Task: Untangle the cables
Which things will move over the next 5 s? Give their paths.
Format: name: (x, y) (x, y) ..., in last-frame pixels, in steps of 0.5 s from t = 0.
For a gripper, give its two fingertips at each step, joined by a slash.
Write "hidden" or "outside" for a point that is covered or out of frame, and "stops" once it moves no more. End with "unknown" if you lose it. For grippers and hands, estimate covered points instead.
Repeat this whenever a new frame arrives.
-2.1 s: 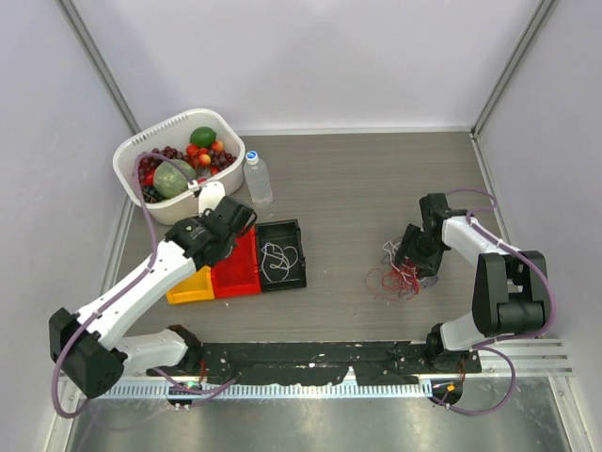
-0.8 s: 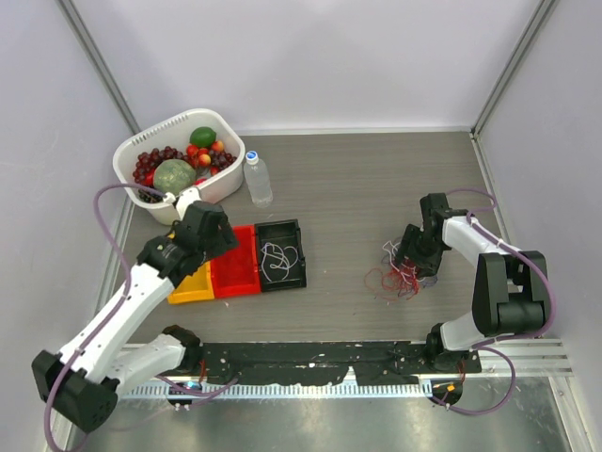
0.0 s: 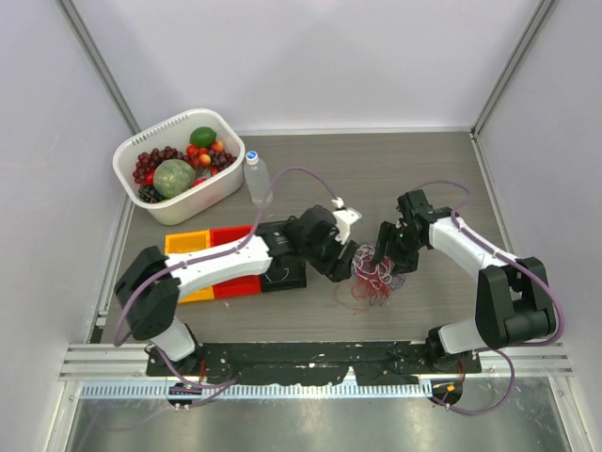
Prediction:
red cable: (360, 292) (362, 292) (362, 292) (362, 292) (364, 282) (361, 268) (358, 263) (369, 269) (374, 273) stops
purple cable: (381, 280) (382, 280) (382, 280) (382, 280) (381, 278) (376, 273) (373, 270) (396, 268) (407, 267) stops
red cable: (373, 283) (373, 284) (373, 283) (373, 282) (371, 278) (365, 270) (362, 265) (387, 265) (399, 265) stops
white cable: (373, 265) (374, 265) (374, 264) (374, 264) (374, 264) (372, 262) (371, 263) (399, 268) (413, 268) stops
tangle of red and dark cables: (377, 280) (378, 280) (378, 280) (378, 280) (377, 277) (373, 271) (369, 268) (395, 267) (408, 266) stops
robot's left gripper: (336, 263)/(351, 276) (334, 281)/(347, 296) (330, 285)/(340, 292) (337, 291)/(341, 294) (334, 286)/(334, 287) (347, 241)/(348, 241) (359, 226)/(360, 227) (347, 159)/(348, 160) (312, 135)/(329, 145) (358, 256)/(364, 261) (364, 261)/(378, 261)
robot's right gripper: (373, 265)/(392, 272) (387, 268)/(407, 277) (387, 269)/(406, 278) (387, 270)/(406, 279) (383, 268)/(403, 277) (375, 257)/(396, 266) (359, 258)/(380, 264) (379, 260)/(399, 267) (395, 258)/(416, 267) (396, 251)/(417, 261) (393, 255)/(414, 264)

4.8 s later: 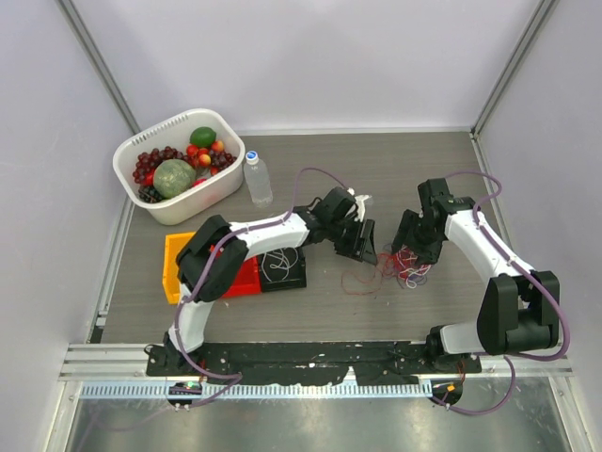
red cable: (374, 274) (373, 273) (374, 259) (338, 182) (271, 113) (257, 174) (248, 200) (245, 209) (240, 225) (236, 242) (237, 252)
purple cable: (407, 267) (407, 268) (407, 268) (402, 270) (395, 272) stops
white cable: (413, 267) (411, 269) (409, 267) (401, 265) (393, 268) stops
robot's left gripper: (363, 260)/(377, 263) (372, 263)/(383, 261) (371, 261)/(372, 261) (344, 164)/(344, 165) (258, 77)/(260, 78) (243, 118)/(245, 118) (237, 173)/(239, 173) (234, 179)/(236, 179) (226, 187)/(228, 186) (226, 218)/(228, 217) (232, 249)/(234, 248)
robot's right gripper: (394, 254)/(415, 263) (392, 261)/(413, 270) (389, 266)/(406, 275) (399, 268)/(411, 274) stops

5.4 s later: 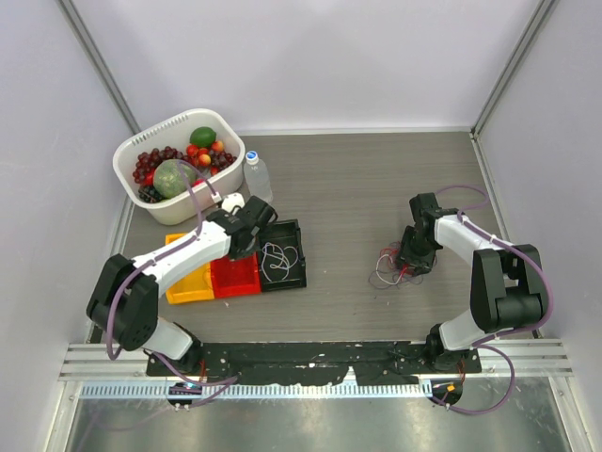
purple cable: (395, 272) (395, 272) (368, 275) (367, 275) (368, 274) (368, 274) (368, 274) (370, 272) (329, 188) (282, 108) (268, 133)
red cable: (400, 261) (400, 261) (387, 265) (384, 264) (384, 264) (384, 264) (384, 264) (384, 264) (392, 260) (401, 257) (405, 258)
white cable: (393, 268) (393, 268) (383, 270) (383, 272) (383, 273) (383, 273) (383, 273) (383, 273) (393, 268) (405, 265) (407, 268)
tangle of red and dark cables: (405, 266) (405, 266) (390, 269) (388, 270) (388, 270) (388, 270) (388, 270) (388, 270) (395, 269) (405, 267) (412, 267)
robot's left gripper: (239, 253)/(240, 252) (226, 244)/(252, 234) (247, 230)/(271, 224) (338, 254)/(352, 260) (337, 271)/(349, 280) (341, 276)/(349, 284) (346, 271)/(353, 278) (350, 272)/(351, 273) (349, 212)/(349, 214) (257, 80)/(259, 81) (251, 85)/(254, 86)
robot's right gripper: (399, 268)/(413, 273) (398, 269)/(412, 274) (370, 275)/(384, 277) (375, 267)/(393, 272) (381, 262)/(397, 269) (380, 263)/(396, 270) (380, 265)/(396, 272) (377, 266)/(394, 273) (383, 266)/(398, 271) (405, 264)/(421, 270) (405, 264)/(422, 269)

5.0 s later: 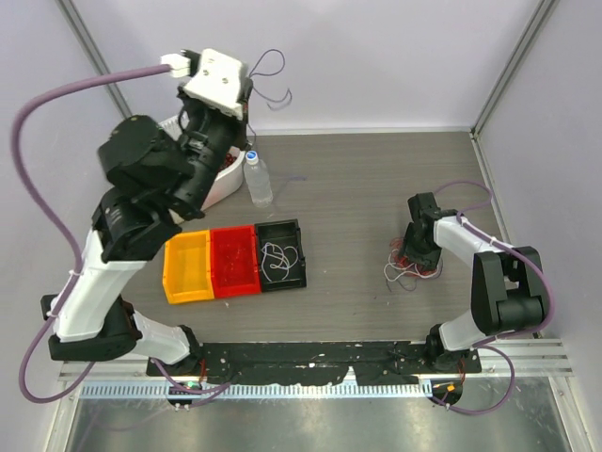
purple cable: (270, 122) (230, 204) (198, 229) (195, 243) (192, 253) (191, 256) (190, 258) (190, 263) (190, 266) stops
robot's left gripper: (250, 80)/(253, 80) (212, 133)/(214, 134) (171, 177)/(173, 177) (169, 210)/(171, 210) (159, 203)/(161, 204) (156, 201)/(158, 201) (154, 217)/(155, 217) (158, 228)/(160, 228) (162, 237)/(163, 238) (183, 233)/(184, 233) (174, 248)/(175, 247)

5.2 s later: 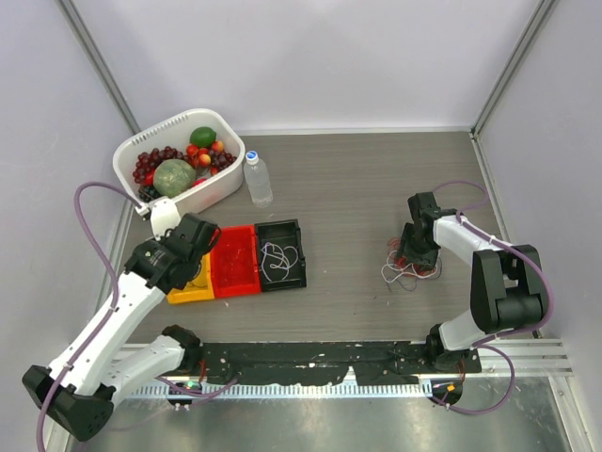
red cable: (405, 258) (405, 258) (401, 258) (379, 262) (370, 266) (367, 269) (367, 269) (366, 268) (368, 255) (353, 211) (312, 165)
white cable: (406, 268) (406, 268) (402, 269) (380, 274) (370, 277) (368, 279) (368, 278) (368, 279) (374, 273) (384, 270) (388, 271)
tangle of red and dark cables: (412, 267) (412, 267) (410, 267) (392, 271) (383, 275) (379, 278) (379, 278) (379, 277) (383, 273) (392, 268) (396, 267)
robot's left gripper: (174, 255)/(176, 254) (184, 260)/(186, 260) (178, 267)/(198, 254) (205, 224)/(223, 212) (318, 235)/(334, 242) (351, 262)/(358, 267) (342, 269)/(352, 275) (351, 269)/(352, 269) (358, 253)/(359, 254) (340, 186)/(340, 187) (263, 112)/(265, 114)
robot's right gripper: (401, 265)/(417, 270) (401, 265)/(417, 270) (398, 265)/(415, 270) (379, 267)/(396, 270) (358, 273)/(377, 276) (378, 265)/(392, 269) (372, 268)/(385, 272) (366, 268)/(382, 273) (369, 267)/(384, 272) (391, 265)/(408, 270) (393, 264)/(411, 270)

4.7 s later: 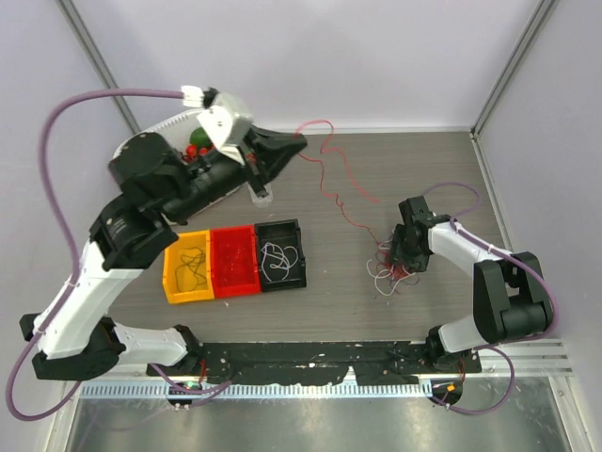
red cable: (337, 179) (296, 155) (270, 137) (247, 169) (192, 156) (210, 178) (233, 217) (234, 249) (234, 260) stops
robot's left gripper: (306, 138)/(307, 140) (246, 113)/(248, 114) (264, 95)/(266, 96) (211, 96)/(213, 97) (172, 108)/(175, 108) (177, 121)/(179, 121) (220, 183)/(222, 183) (219, 241)/(220, 240) (242, 263)/(243, 262) (222, 232)/(245, 223) (276, 215)/(296, 213)
robot's right gripper: (393, 264)/(410, 270) (377, 263)/(400, 270) (354, 244)/(374, 246) (351, 242)/(371, 244) (356, 255)/(377, 257) (358, 255)/(379, 256) (359, 255)/(381, 256) (359, 256)/(381, 257) (360, 256)/(382, 257) (363, 253)/(386, 254) (372, 253)/(396, 258)

